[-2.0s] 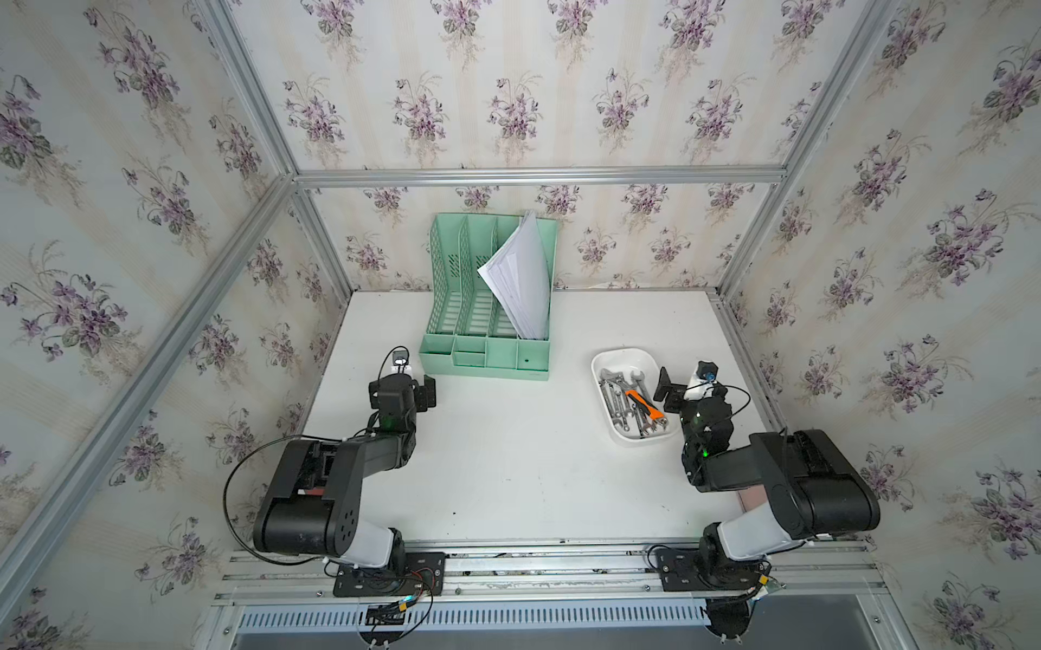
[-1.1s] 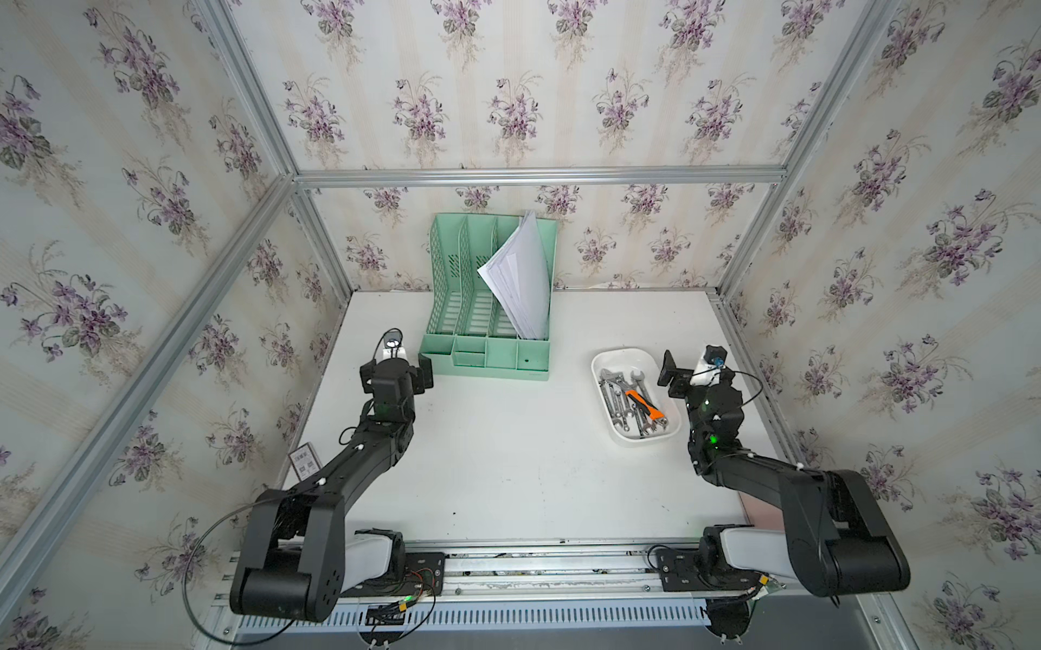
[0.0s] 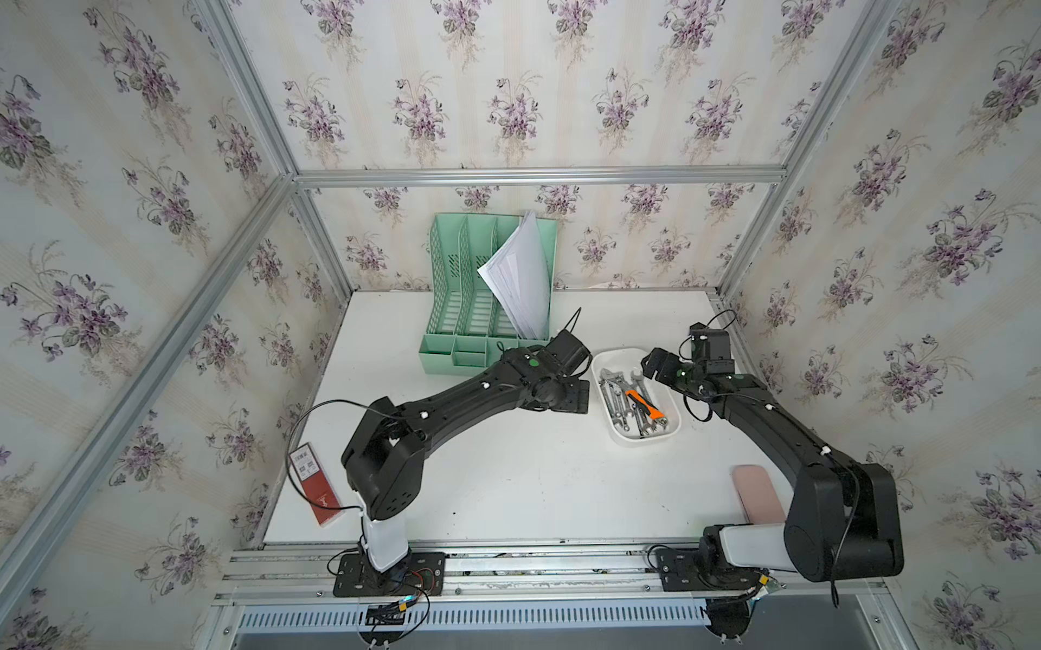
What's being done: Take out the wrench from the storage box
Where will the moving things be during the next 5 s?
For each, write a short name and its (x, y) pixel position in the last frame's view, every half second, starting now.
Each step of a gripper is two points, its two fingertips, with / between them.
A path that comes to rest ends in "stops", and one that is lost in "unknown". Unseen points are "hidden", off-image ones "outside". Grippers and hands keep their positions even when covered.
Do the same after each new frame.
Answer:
white storage box: (631, 395) (634, 396) (634, 400) (616, 409) (564, 419) (550, 422) stops
orange-handled adjustable wrench: (639, 401) (641, 400) (639, 401) (623, 416) (571, 424) (556, 429) (556, 429) (558, 429) (560, 428) (557, 425) (570, 409)
small silver wrench: (625, 395) hidden hidden (612, 408) (560, 418) (545, 419) stops
medium silver wrench: (641, 405) (643, 406) (643, 408) (620, 419) (569, 429) (556, 434) stops
large silver wrench: (649, 400) (651, 400) (651, 403) (633, 419) (581, 427) (568, 431) stops
robot's left gripper: (544, 399)/(582, 402) (597, 409)/(622, 411) (601, 410)/(609, 411) (580, 411)/(584, 411) (529, 428)/(532, 427) (510, 435)/(517, 434) (489, 419)/(513, 416) (456, 417)/(487, 412) (453, 416)/(486, 411) stops
robot's right gripper: (643, 361)/(675, 376) (646, 369)/(677, 385) (646, 367)/(677, 382) (634, 366)/(662, 380) (569, 377)/(595, 381) (543, 390)/(567, 391) (535, 403)/(559, 401) (537, 417)/(561, 412) (544, 427)/(560, 423) (551, 425)/(556, 424) (551, 403)/(559, 400)

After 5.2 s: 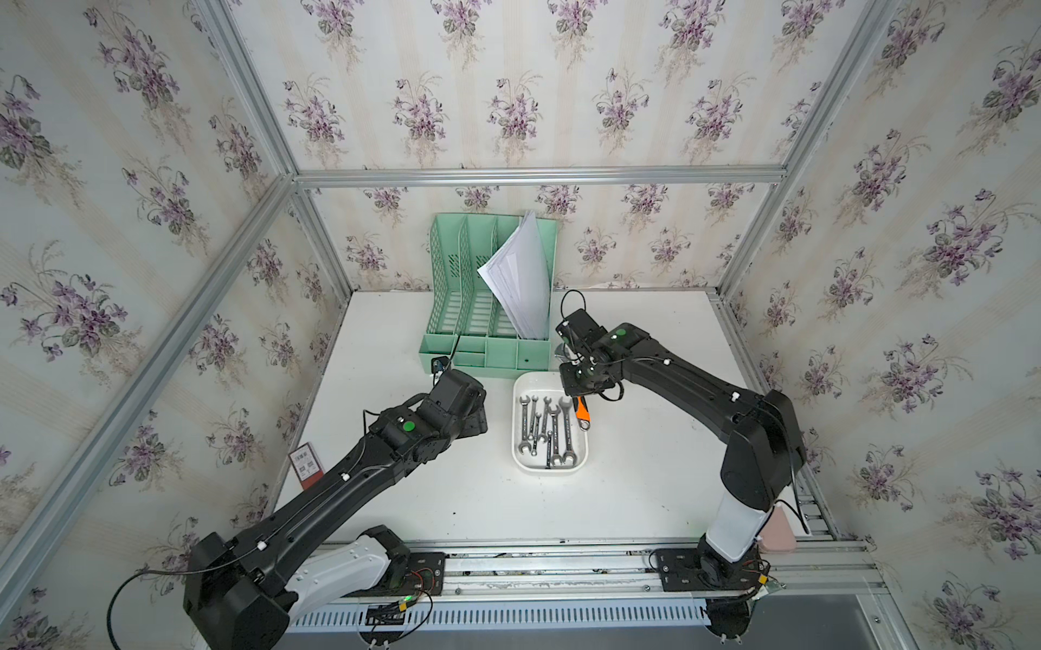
orange-handled adjustable wrench: (579, 398) (612, 404) (614, 415) stops
robot's left gripper: (446, 416)/(480, 409) (447, 415)/(482, 409) (449, 416)/(483, 410) (454, 412)/(489, 406) (458, 401)/(494, 396) (467, 392)/(505, 389) (533, 400)/(560, 406) (545, 420)/(556, 424) stops
robot's right gripper: (570, 388)/(579, 387) (611, 397)/(621, 397) (608, 415)/(617, 415) (608, 418)/(617, 419) (608, 403)/(624, 404) (612, 377)/(629, 379) (600, 386)/(620, 389) (604, 395)/(625, 397) stops

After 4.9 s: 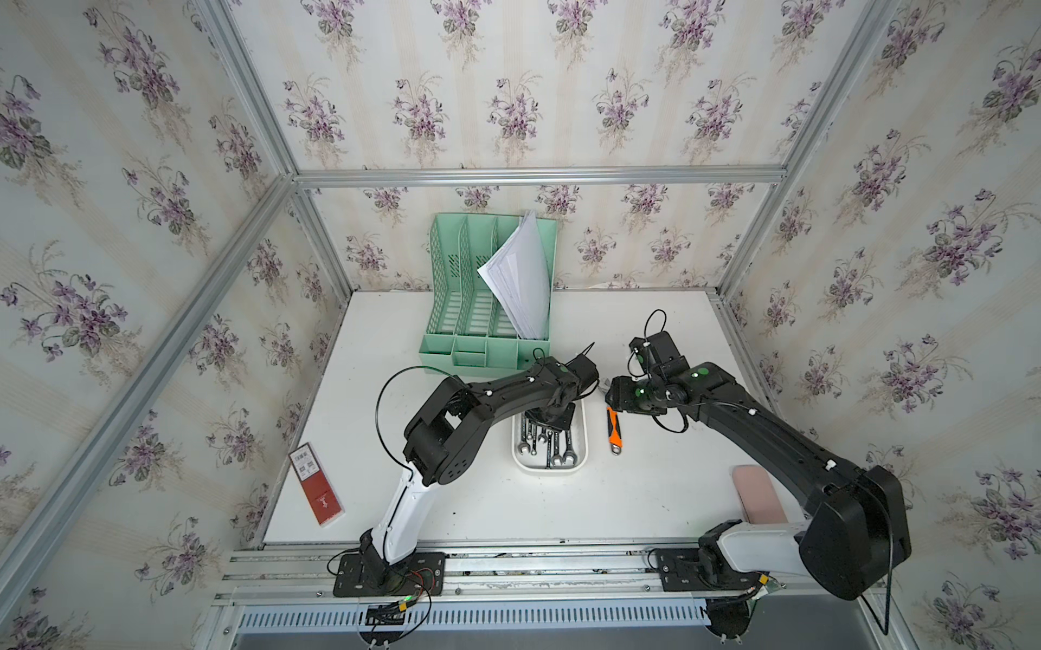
small silver wrench: (545, 419) (545, 419) (545, 419) (545, 419) (545, 419) (545, 419) (545, 418) (544, 415) (522, 406) (496, 395) (491, 418)
robot's left gripper: (540, 422)/(552, 426) (542, 425)/(551, 427) (543, 425)/(549, 426) (540, 417)/(546, 418) (539, 418)/(551, 421) (543, 422)/(553, 424) (547, 422)/(552, 424) (546, 419)/(550, 420) (538, 402)/(542, 403) (498, 394)/(502, 395) (489, 422)/(493, 423)

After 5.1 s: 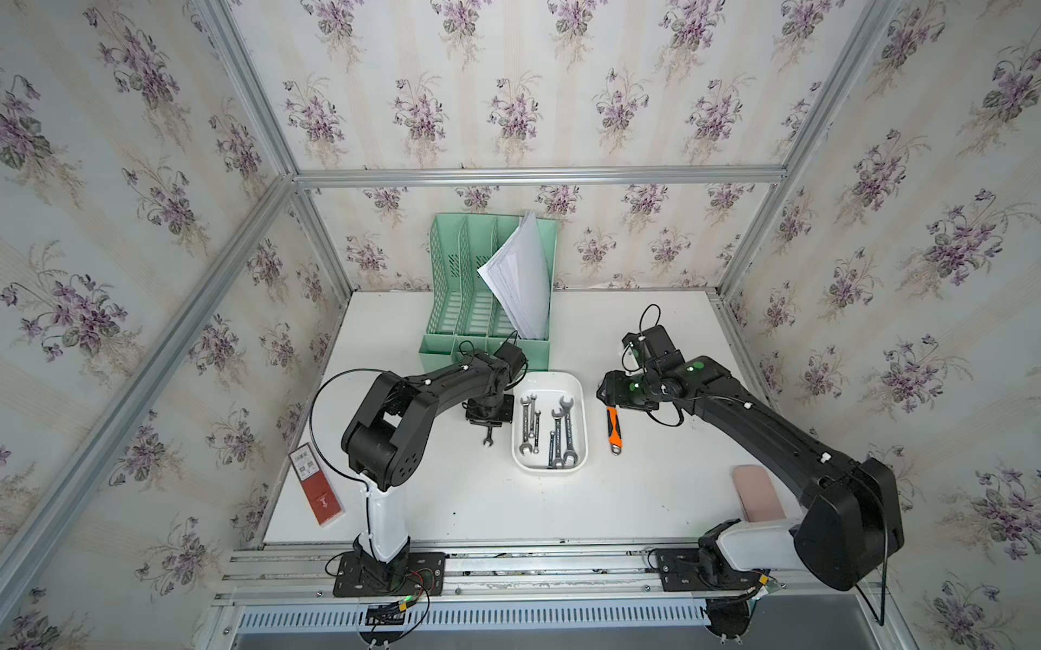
robot's left gripper: (490, 425)/(494, 425) (486, 425)/(499, 426) (467, 394)/(489, 393) (445, 389)/(475, 387) (446, 395)/(475, 393) stops
robot's right gripper: (598, 395)/(618, 398) (587, 391)/(608, 394) (555, 396)/(576, 398) (540, 408)/(560, 408) (548, 424)/(565, 424) (551, 426)/(562, 427) (551, 419)/(557, 419) (546, 411)/(557, 411) (547, 426)/(559, 425) stops

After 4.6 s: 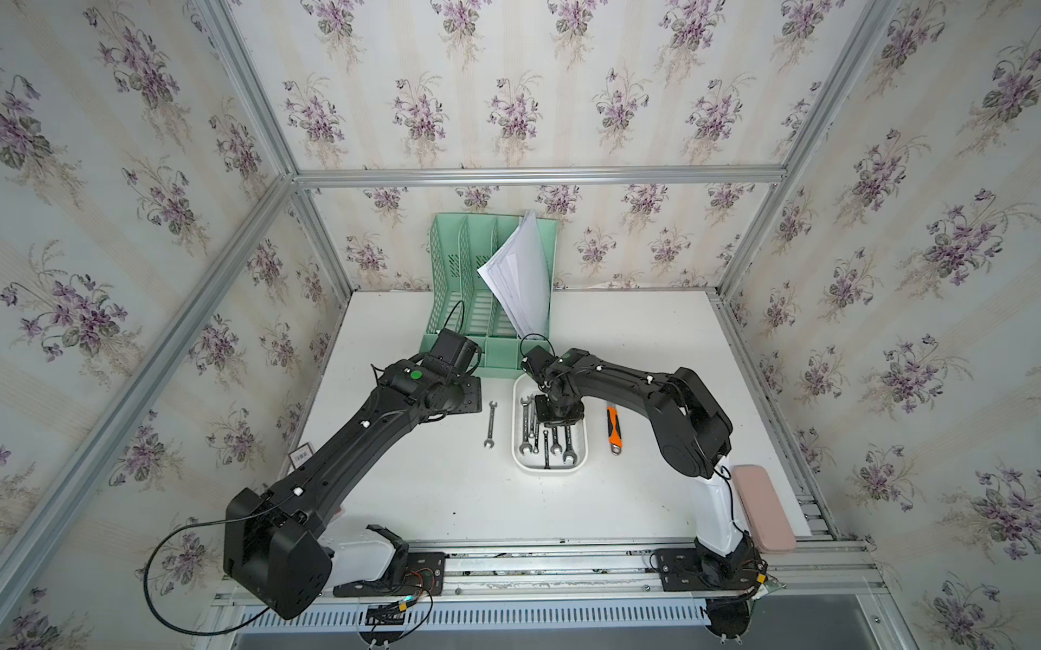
medium silver wrench: (555, 429) (555, 426) (551, 412) (570, 395) (615, 407) (634, 426) stops
robot's left gripper: (447, 400)/(476, 398) (447, 400)/(476, 397) (447, 399)/(476, 397) (446, 399)/(475, 397) (446, 400)/(475, 397) (450, 397)/(479, 394) (453, 397)/(482, 394) (476, 386)/(505, 386) (533, 403)/(558, 409) (549, 416)/(572, 421) (553, 423)/(575, 428)
robot's right gripper: (550, 426)/(560, 425) (552, 425)/(557, 424) (546, 410)/(551, 410) (560, 387)/(566, 387) (623, 398)/(628, 399) (632, 426)/(637, 426) (630, 430)/(635, 430) (623, 421)/(640, 423) (626, 401)/(645, 403) (627, 408)/(647, 410) (627, 410)/(647, 412)

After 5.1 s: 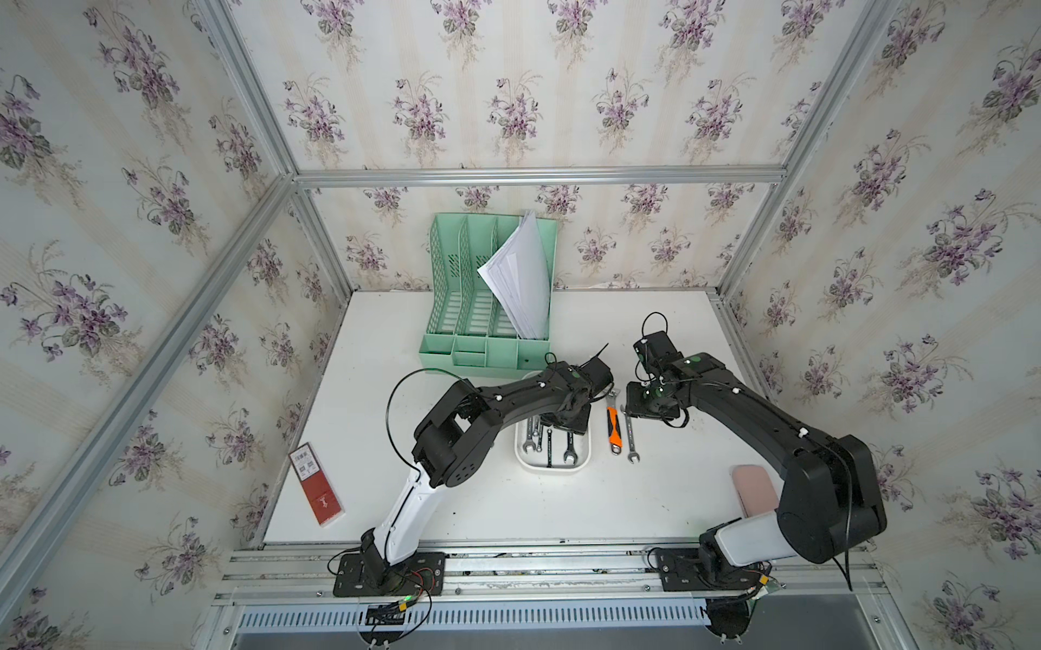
large silver wrench: (569, 431) (566, 429) (566, 429) (569, 429) (562, 432) (560, 421) (525, 405) (509, 411) (504, 423) stops
robot's left gripper: (554, 422)/(575, 428) (554, 421)/(569, 424) (559, 423)/(575, 426) (565, 426)/(572, 428) (561, 424)/(567, 426) (557, 413)/(564, 414) (532, 390)/(539, 391) (498, 404)/(504, 405) (505, 415)/(510, 415) (502, 420)/(508, 421) (496, 415)/(513, 415)

